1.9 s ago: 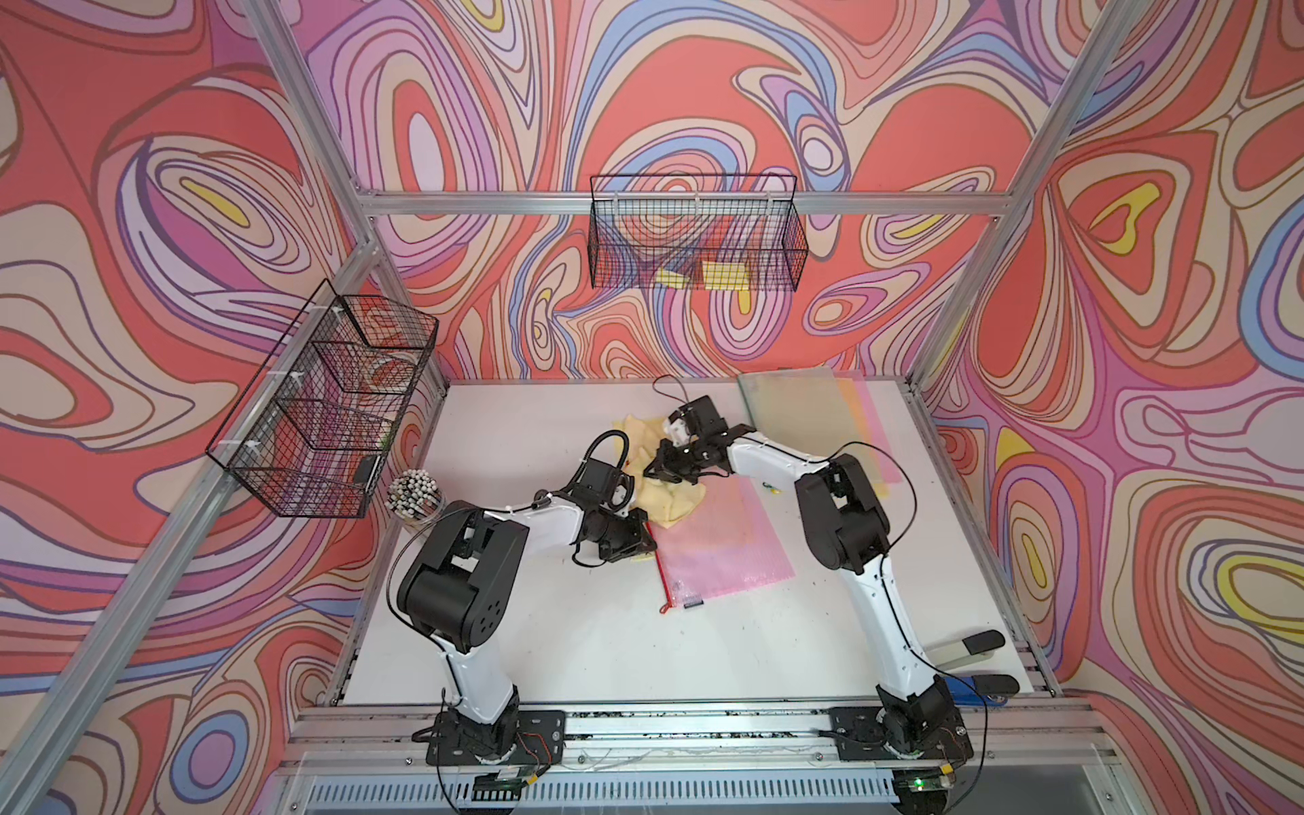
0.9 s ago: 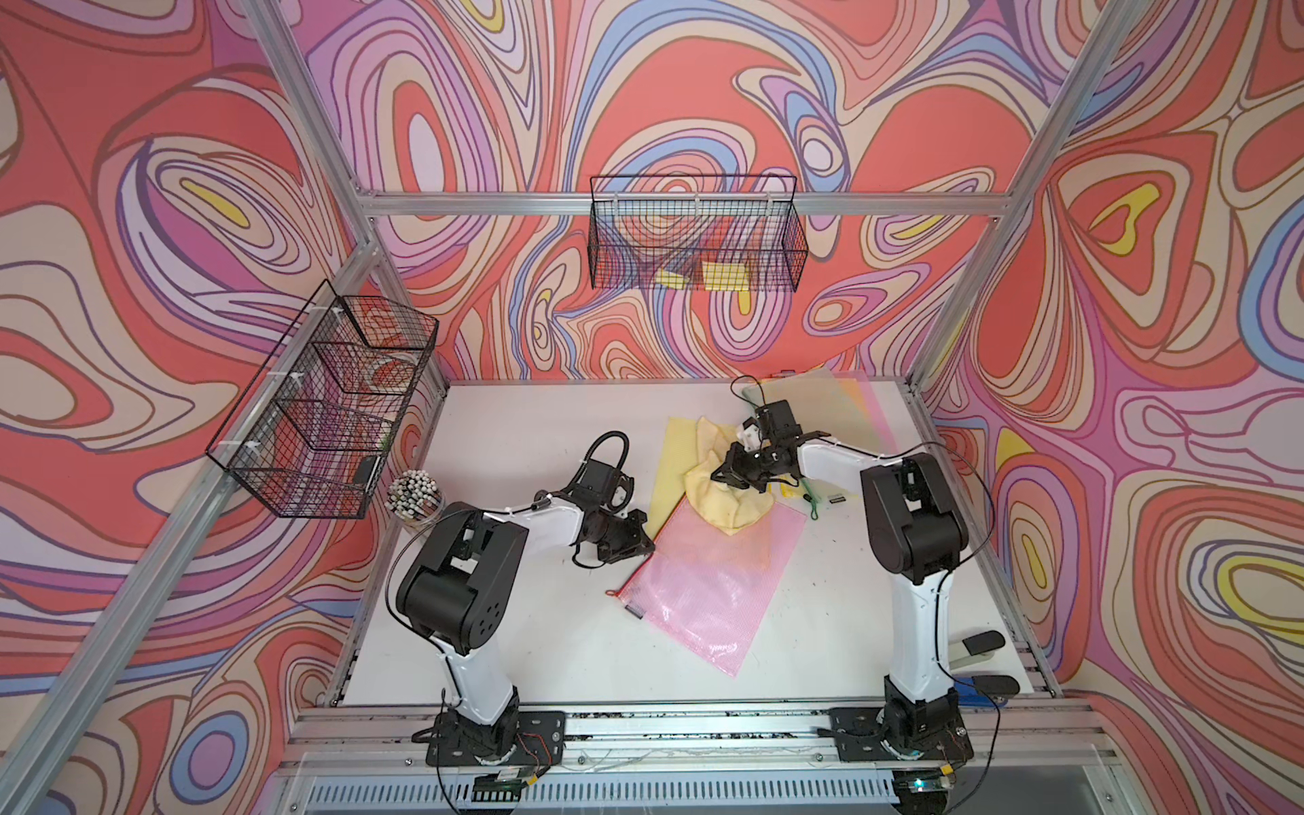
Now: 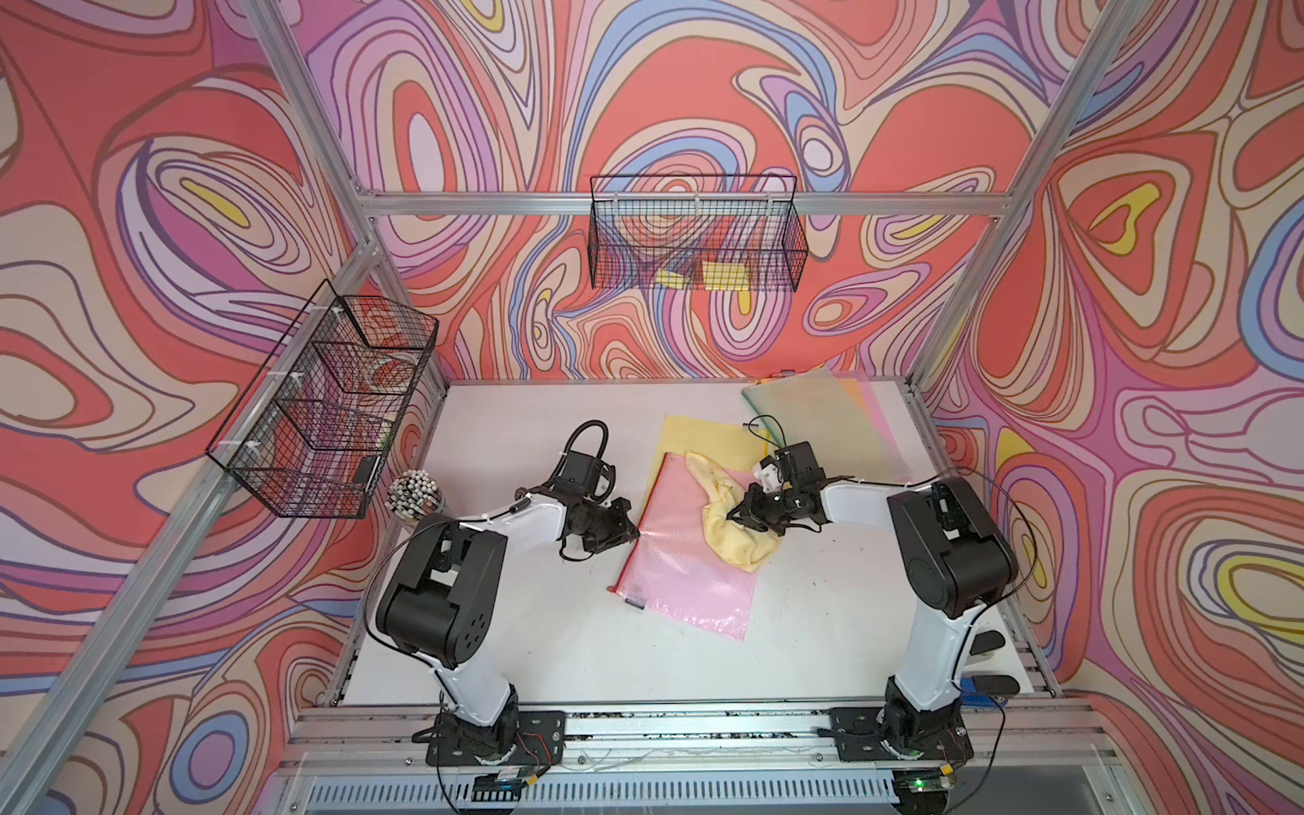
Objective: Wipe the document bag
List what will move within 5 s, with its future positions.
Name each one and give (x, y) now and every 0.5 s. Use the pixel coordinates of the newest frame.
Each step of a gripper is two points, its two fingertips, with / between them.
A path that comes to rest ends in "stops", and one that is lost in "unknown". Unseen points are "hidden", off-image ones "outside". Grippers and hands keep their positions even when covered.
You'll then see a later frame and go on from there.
pale yellow cloth: (736, 518) (686, 538) (691, 547) (706, 555) (681, 574) (732, 566) (658, 532) (725, 518) (740, 505) (751, 492) (776, 476)
pink document bag: (695, 546) (692, 541) (689, 537) (687, 535) (684, 531) (679, 526) (683, 526) (683, 526) (678, 510) (674, 494) (677, 475)
robot's left gripper: (637, 535)/(637, 535) (630, 541)/(630, 541) (630, 539)/(630, 539) (627, 539)/(627, 539) (624, 539)/(624, 539) (619, 539)/(620, 539) (622, 538)/(622, 537) (622, 538)/(622, 538) (623, 538)/(623, 538) (620, 535)/(620, 535) (642, 450)/(642, 450)
robot's right gripper: (730, 519)/(730, 519) (674, 526)/(674, 526) (679, 548)/(679, 548) (681, 546)/(681, 546) (659, 583)/(659, 583) (731, 570)/(731, 570) (651, 530)/(651, 530) (726, 513)/(726, 513) (646, 486)/(646, 486) (740, 482)/(740, 482) (787, 464)/(787, 464)

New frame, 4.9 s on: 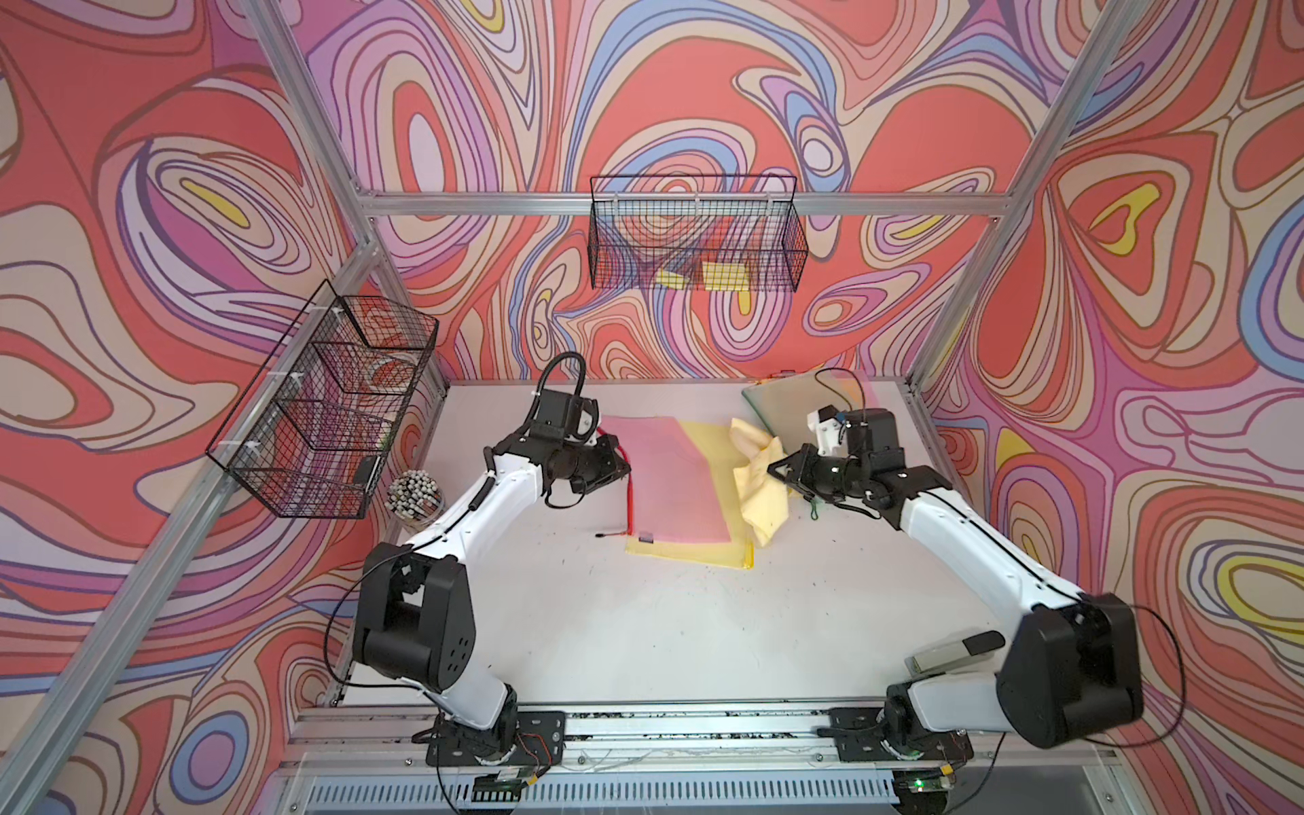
pale yellow cloth: (760, 481) (822, 492) (841, 510) (828, 509) (770, 482) (712, 468) (705, 481) stops
pink document bag: (670, 481) (777, 415) (828, 410) (832, 430) stops
robot's left gripper: (630, 469)/(630, 469) (739, 360)/(739, 360) (791, 398)/(791, 398) (773, 464)/(797, 448) (725, 411)/(759, 412) (617, 494)/(644, 480) (606, 512)/(635, 501) (612, 523)/(636, 515) (627, 526)/(646, 516) (648, 521)/(663, 509) (645, 521)/(653, 516)
robot's right gripper: (769, 470)/(769, 470) (843, 482)/(843, 482) (857, 504)/(857, 504) (841, 506)/(841, 506) (786, 471)/(786, 471) (716, 468)/(716, 468) (721, 492)/(721, 492) stops

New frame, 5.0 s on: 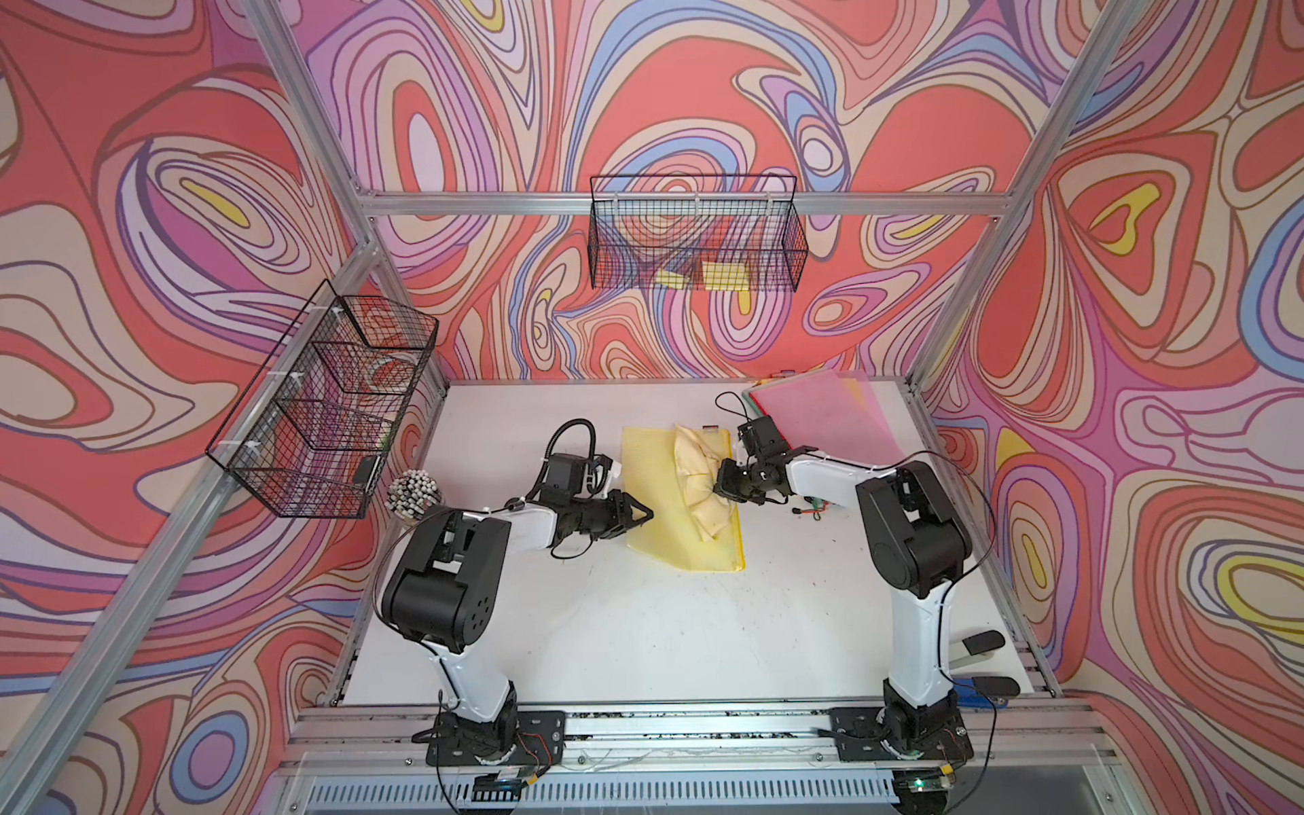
pale yellow cloth: (701, 481) (701, 481) (699, 481) (633, 518) (656, 502) (679, 485) (672, 494) (698, 490) (686, 476) (673, 462) (690, 452)
robot's left gripper: (645, 521)/(653, 516) (640, 525)/(643, 523) (638, 527)/(638, 527) (634, 550)/(634, 550) stops
robot's right gripper: (715, 492)/(715, 492) (714, 492)/(714, 492) (711, 493)/(711, 493) (640, 515)/(640, 515) (677, 501)/(677, 501) (667, 491)/(667, 491) (691, 489)/(691, 489) (699, 490)/(699, 490) (667, 490)/(667, 490) (730, 460)/(730, 460) (652, 460)/(652, 460)

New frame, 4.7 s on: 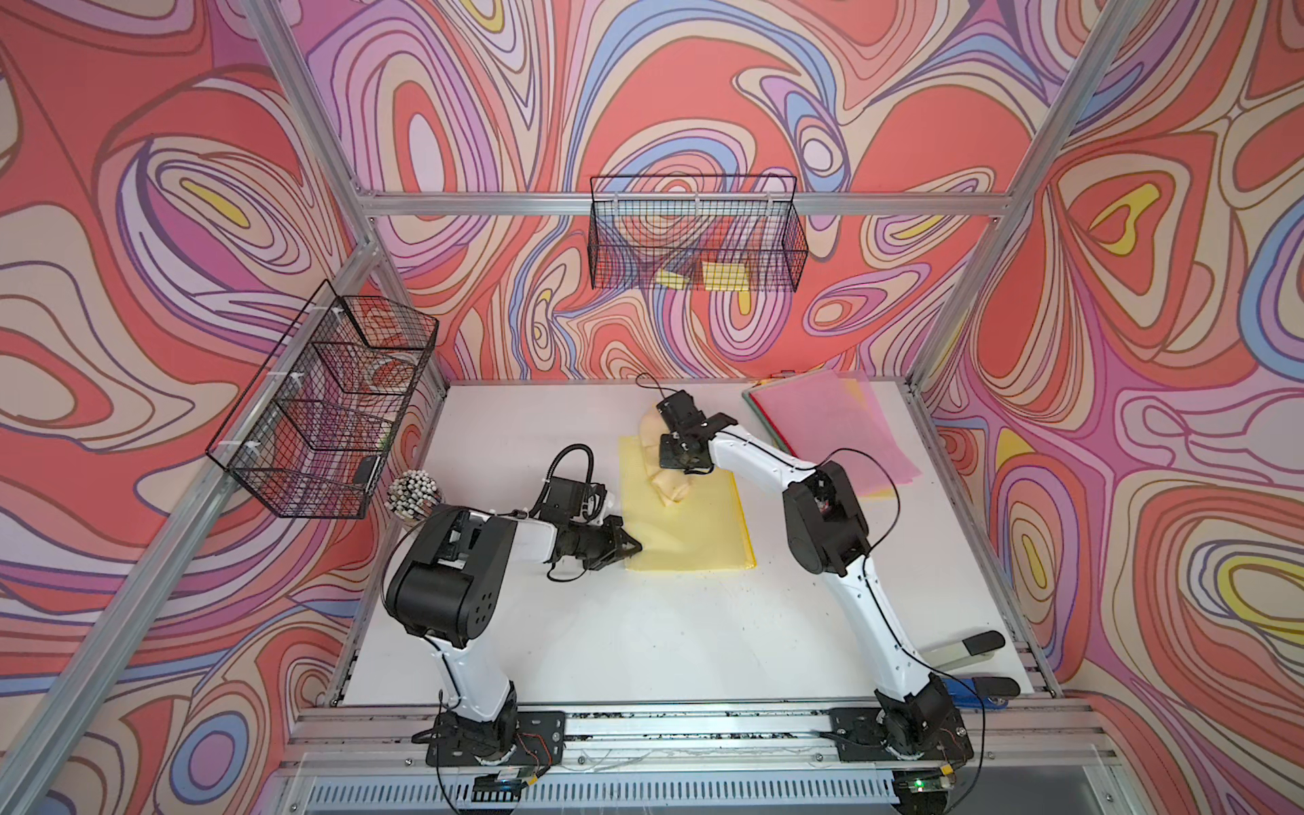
pale yellow cloth: (668, 456) (704, 449) (690, 453) (649, 460) (712, 448) (684, 483) (713, 485) (685, 510) (694, 522) (730, 518) (721, 529)
yellow document bag: (683, 503) (688, 506) (694, 509) (703, 517) (709, 526) (710, 528) (706, 526) (698, 520) (690, 513) (686, 510) (681, 503)
robot's right gripper: (676, 457)/(676, 457) (684, 453)/(684, 453) (696, 451)/(696, 451) (655, 461)/(655, 461) (734, 449)/(734, 449) (667, 499)/(667, 499) (737, 484)/(737, 484) (693, 507)/(693, 507) (683, 535)/(683, 535) (716, 528)/(716, 528) (650, 553)/(650, 553)

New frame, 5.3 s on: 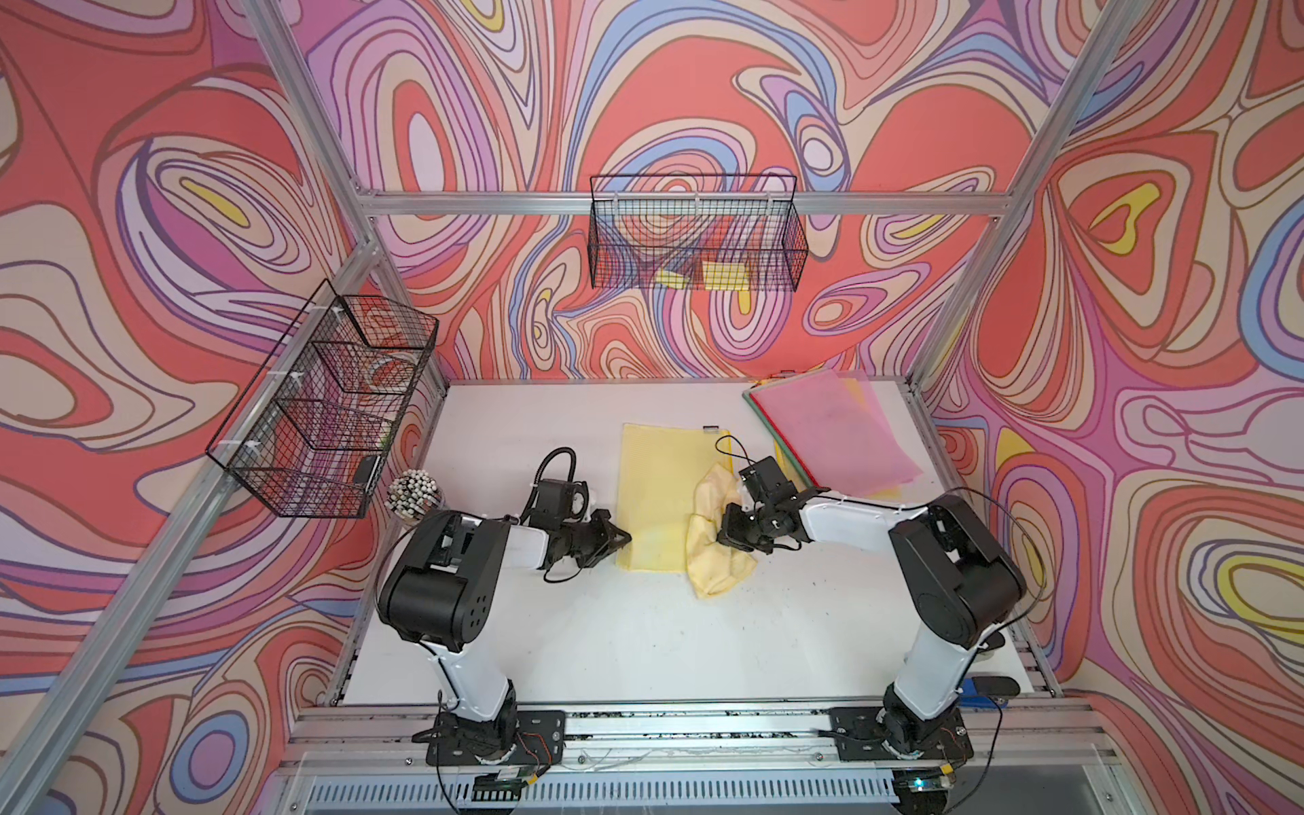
pale yellow cloth: (715, 536) (695, 545) (701, 542) (742, 538) (742, 538) (748, 542) (758, 550) (772, 522) (764, 501) (743, 509) (742, 518)
yellow document bag: (678, 499) (675, 499) (663, 496) (581, 481) (534, 473) (573, 489) (654, 522) (672, 523) stops
robot's left gripper: (629, 540)/(629, 540) (628, 539)/(628, 538) (624, 541)/(624, 540) (561, 489)/(561, 489) (538, 431)/(538, 431) (604, 444)/(605, 445) (699, 483)/(700, 483) (719, 521)/(737, 527) (652, 476)/(684, 474) (610, 532)/(634, 515) (620, 530)/(633, 519)
robot's right gripper: (719, 541)/(719, 541) (660, 543)/(660, 543) (707, 544)/(707, 544) (743, 543)/(743, 543) (744, 543)/(744, 543) (747, 546)/(747, 546) (764, 547)/(764, 547) (792, 515)/(792, 515) (778, 465)/(778, 465) (748, 497)/(748, 497) (743, 515)/(743, 515)

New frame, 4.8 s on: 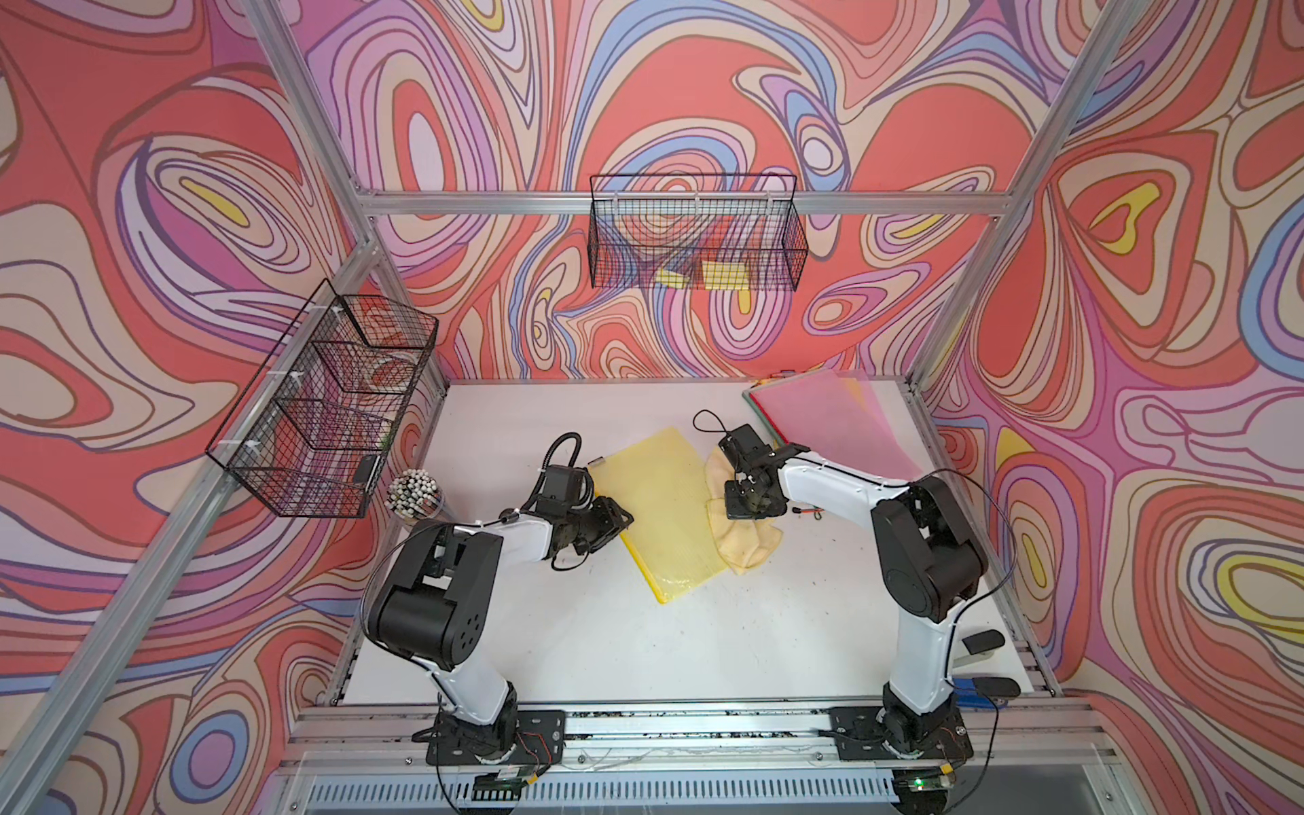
pale yellow cloth: (742, 518) (742, 520) (715, 518) (656, 515) (685, 495) (666, 485) (658, 487) (733, 481) (662, 509) (718, 485) (660, 497)
yellow document bag: (674, 513) (674, 513) (685, 518) (699, 544) (699, 546) (699, 546) (701, 550) (697, 558) (699, 554) (696, 560) (703, 544)
robot's left gripper: (617, 533)/(633, 520) (623, 528)/(630, 523) (633, 532)/(633, 531) (639, 539)/(640, 539) stops
robot's right gripper: (744, 510)/(744, 510) (740, 514)/(740, 514) (703, 502)/(703, 502) (641, 502)/(641, 502) (683, 494)/(683, 494) (655, 474)/(655, 474) (641, 489)/(641, 489) (719, 479)/(719, 479) (638, 514)/(638, 514) (718, 484)/(718, 484) (637, 498)/(637, 498)

